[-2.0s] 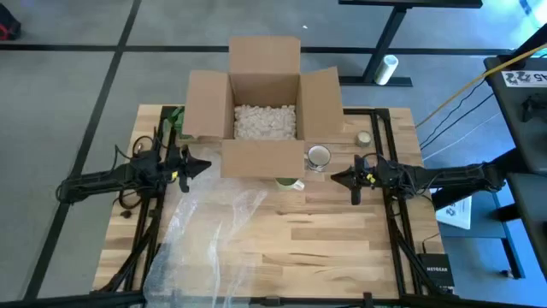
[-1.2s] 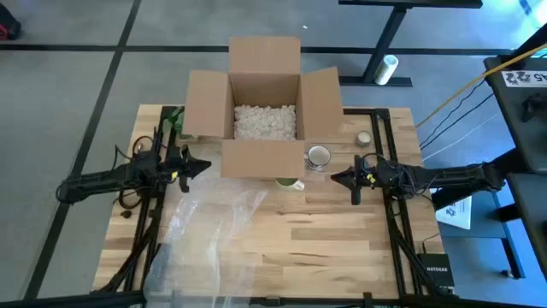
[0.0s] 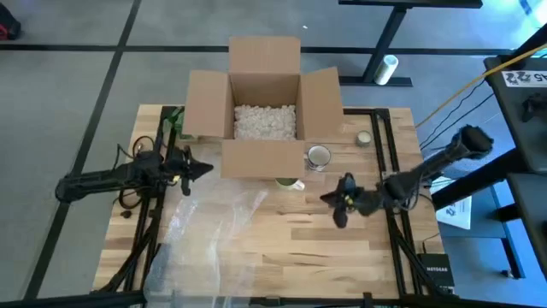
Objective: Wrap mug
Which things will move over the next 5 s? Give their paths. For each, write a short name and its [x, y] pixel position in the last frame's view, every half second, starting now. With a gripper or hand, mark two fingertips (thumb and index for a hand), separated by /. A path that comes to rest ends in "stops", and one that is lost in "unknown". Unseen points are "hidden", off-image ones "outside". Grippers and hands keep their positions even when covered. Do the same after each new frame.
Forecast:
green mug: [288, 180] [288, 180] [288, 180] hidden hidden hidden hidden hidden [326, 203] [328, 211] [329, 211]
left gripper: [213, 168]/[213, 166] [215, 171]/[215, 169] [215, 175]/[215, 173] [214, 176]/[214, 174] [214, 176]/[214, 175] [214, 176]/[214, 175] [214, 176]/[214, 175] [213, 182]/[213, 181] [211, 196]/[212, 195] [208, 210]/[209, 208] [203, 225]/[205, 223]
right gripper: [320, 199]/[320, 197] [311, 204]/[313, 195] [299, 192]/[302, 179] [293, 191]/[295, 177] [293, 190]/[293, 180] [293, 188]/[293, 183] [296, 187]/[296, 183] [313, 198]/[313, 194] [327, 211]/[328, 207] [328, 219]/[330, 216] [329, 220]/[330, 217]

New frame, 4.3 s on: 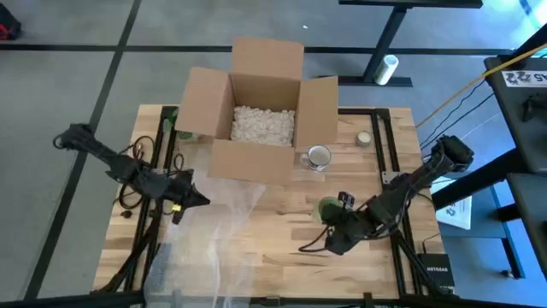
green mug: [328, 210] [329, 211] [330, 212] [328, 213] [324, 215] [320, 217] [314, 214] [312, 213] [316, 215] [321, 220] [324, 228]
clear bubble wrap sheet: [208, 233] [208, 233] [208, 233] [209, 233] [212, 233] [215, 233] [230, 235] [236, 235] stops
left gripper: [209, 204]/[210, 202] [205, 219]/[206, 217] [201, 234]/[202, 233] [205, 241]/[207, 239] [214, 243]/[216, 241] [224, 244]/[226, 242] [259, 244]/[260, 242] [272, 235]/[273, 233] [249, 231]/[250, 229] [222, 234]/[223, 232] [222, 234]/[222, 232]
right gripper: [328, 219]/[330, 216] [329, 220]/[330, 216] [329, 220]/[331, 217] [327, 223]/[329, 219] [324, 226]/[326, 223] [320, 229]/[322, 226] [314, 228]/[316, 224] [311, 228]/[314, 223] [315, 229]/[318, 225] [321, 234]/[324, 230] [325, 243]/[328, 238]

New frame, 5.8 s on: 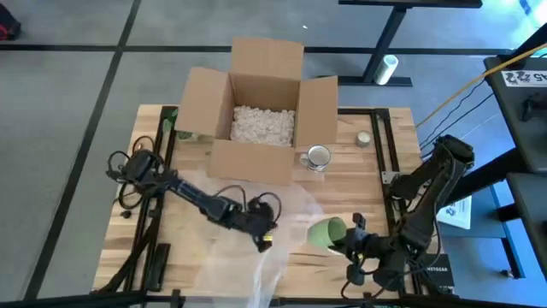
green mug: [327, 233] [328, 230] [329, 228] [329, 228] [329, 228] [329, 228] [327, 230] [316, 232] [293, 233] [280, 232] [276, 229]
clear bubble wrap sheet: [252, 234] [252, 234] [259, 236] [267, 238] stops
left gripper: [276, 228]/[277, 226] [267, 227]/[268, 226] [274, 221]/[275, 219] [293, 223]/[294, 221] [280, 238]/[281, 236] [251, 249]/[251, 247] [236, 238]/[237, 237] [230, 228]/[231, 227] [236, 228]/[236, 227] [238, 240]/[238, 239] [238, 244]/[238, 242]
right gripper: [328, 248]/[332, 242] [329, 245]/[333, 239] [330, 243]/[334, 237] [330, 243]/[334, 237] [330, 243]/[334, 237] [329, 244]/[334, 238] [328, 245]/[332, 239] [317, 246]/[321, 241] [294, 245]/[297, 240] [281, 242]/[282, 238] [277, 239]/[278, 235]

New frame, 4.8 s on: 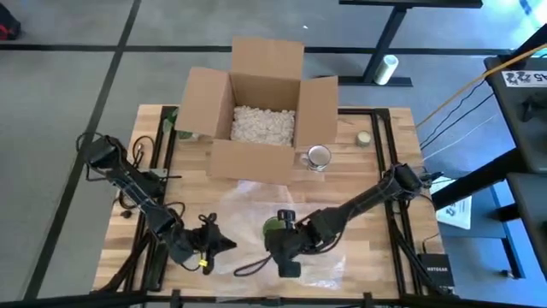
left gripper: [237, 246]/[237, 245] [240, 240]/[240, 239] [242, 238]/[242, 236] [241, 236]/[241, 235] [239, 238]/[239, 236] [240, 239]/[240, 237] [241, 239]/[241, 237] [248, 222]/[248, 221] [249, 221]/[249, 219] stops
right gripper: [277, 241]/[278, 237] [277, 236]/[277, 232] [276, 238]/[276, 233] [275, 241]/[275, 230] [287, 238]/[289, 223] [311, 240]/[313, 228] [337, 244]/[340, 237] [352, 225]/[352, 222] [346, 229]/[347, 224] [339, 232]/[342, 225] [331, 232]/[331, 227]

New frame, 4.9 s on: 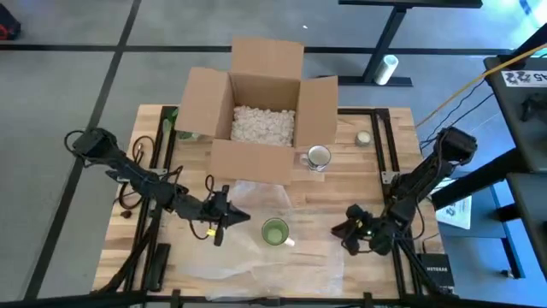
clear bubble wrap sheet: [267, 242] [267, 242] [267, 242] [267, 242] [267, 242] [263, 242] [259, 241] [256, 242] [254, 242] stops
left gripper: [250, 218]/[250, 216] [249, 221]/[249, 220] [247, 225]/[247, 223] [247, 225]/[247, 223] [247, 225]/[247, 223] [247, 225]/[247, 223] [247, 226]/[247, 225] [243, 230]/[243, 229] [235, 233]/[235, 231] [222, 231]/[222, 229] [209, 228]/[209, 227]
right gripper: [332, 233]/[332, 228] [324, 230]/[324, 225] [317, 227]/[316, 223] [324, 233]/[324, 229] [334, 240]/[334, 236] [321, 235]/[321, 231] [298, 230]/[298, 226] [279, 232]/[279, 229] [270, 234]/[270, 231] stops
person's hand: outside outside outside outside outside outside outside outside outside [86, 114]/[84, 122] [82, 54]/[80, 63]

